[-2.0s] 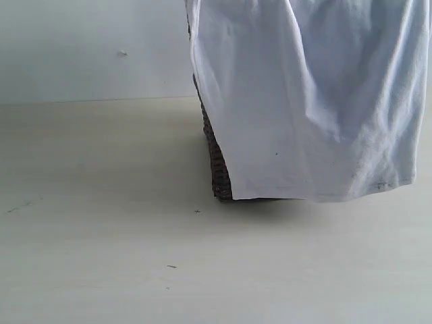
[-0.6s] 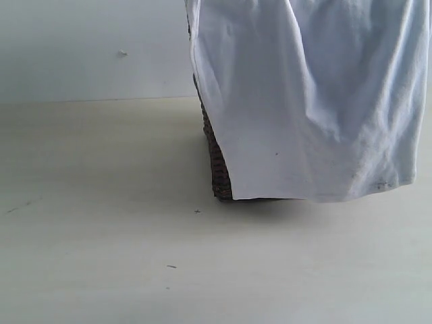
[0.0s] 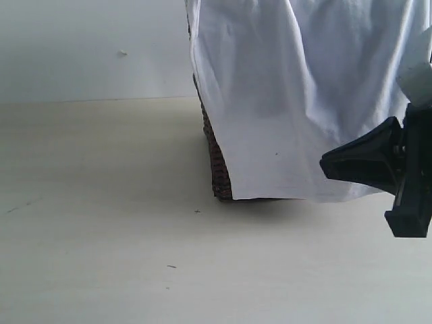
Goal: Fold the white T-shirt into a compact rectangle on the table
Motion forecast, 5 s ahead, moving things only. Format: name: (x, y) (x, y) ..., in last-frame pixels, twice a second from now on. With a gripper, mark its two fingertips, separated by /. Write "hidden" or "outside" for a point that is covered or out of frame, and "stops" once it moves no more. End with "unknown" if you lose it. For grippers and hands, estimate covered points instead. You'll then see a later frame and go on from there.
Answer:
white T-shirt: (312, 93) (312, 93) (312, 93) (311, 92) (314, 78) (338, 29) (348, 13) hidden (337, 128) (356, 122) (356, 124)
dark brown wicker basket: (305, 95) (305, 95) (305, 95) (305, 95) (306, 96) (308, 98) (310, 101) stops
robot's right gripper: (322, 167)/(323, 167) (293, 200)/(303, 161) (361, 133)/(390, 96) (360, 121)/(395, 109) (396, 45)/(397, 44) outside outside outside outside outside outside

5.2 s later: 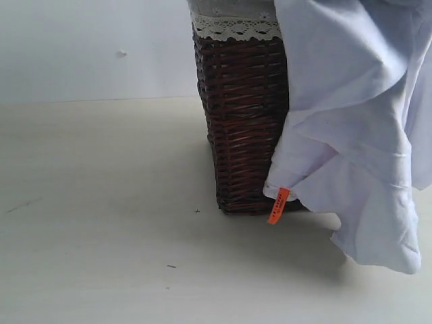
white T-shirt: (356, 125) (304, 170) (252, 215) (199, 260) stops
dark brown wicker basket: (311, 102) (311, 102) (311, 102) (311, 102) (310, 98) (310, 93) (309, 89) (303, 86) (296, 82) (292, 80) (292, 80)
robot's right gripper: outside (177, 90)/(177, 89) outside (362, 238)/(359, 234) (286, 161)/(293, 116) (279, 169)/(279, 167) (289, 135)/(289, 134) (267, 85)/(268, 85) (230, 75)/(230, 74) outside outside/(317, 303)

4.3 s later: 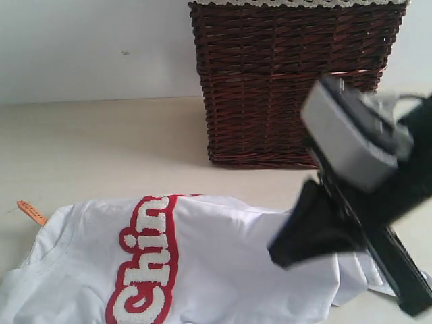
white T-shirt: (201, 262) (201, 261) (201, 261) (201, 261) (198, 263) (200, 264) (200, 265) (200, 265) (204, 263) (242, 257) (242, 257)
robot's right gripper: (275, 259)/(275, 258) outside/(321, 310) (322, 321)/(313, 299) outside outside outside (359, 252)/(351, 205) (408, 266)/(418, 242) (417, 247)/(417, 247) (426, 201)/outside (384, 293)/(385, 264)

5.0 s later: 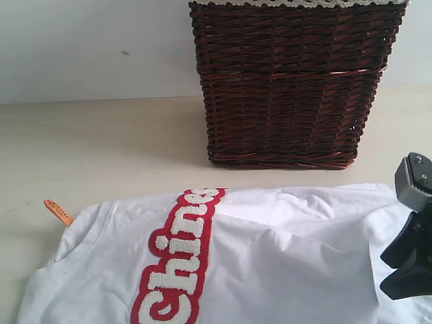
white T-shirt: (242, 257) (247, 255) (252, 253) (257, 251) (259, 250) (259, 250) (255, 252) (248, 256) stops
robot's right gripper: (384, 293)/(385, 264) (371, 290)/(377, 272) (400, 255)/(415, 233) (394, 244)/(409, 207) outside/(414, 312) outside/(425, 309) outside outside (244, 159)/(244, 159) outside (428, 240)/(430, 237)

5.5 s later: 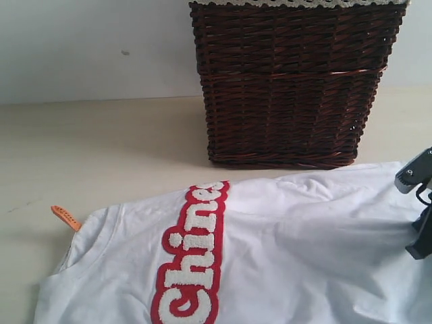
white T-shirt: (257, 250) (269, 246) (269, 246) (269, 246) (269, 246) (269, 246) (269, 246) (270, 248) (271, 252) (273, 256) (278, 253)
robot's right gripper: (419, 234)/(419, 234) (407, 201)/(412, 196) (421, 255)/(418, 224) outside outside outside outside outside outside outside/(265, 119) (414, 233)/(414, 233)

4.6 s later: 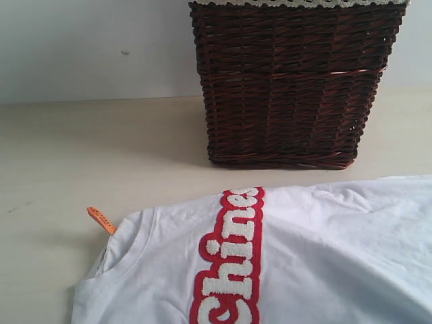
white T-shirt: (273, 257) (279, 253) (284, 249) stops
robot's right gripper: outside (412, 237)/(412, 236) (405, 201)/(405, 201) outside outside outside outside stops

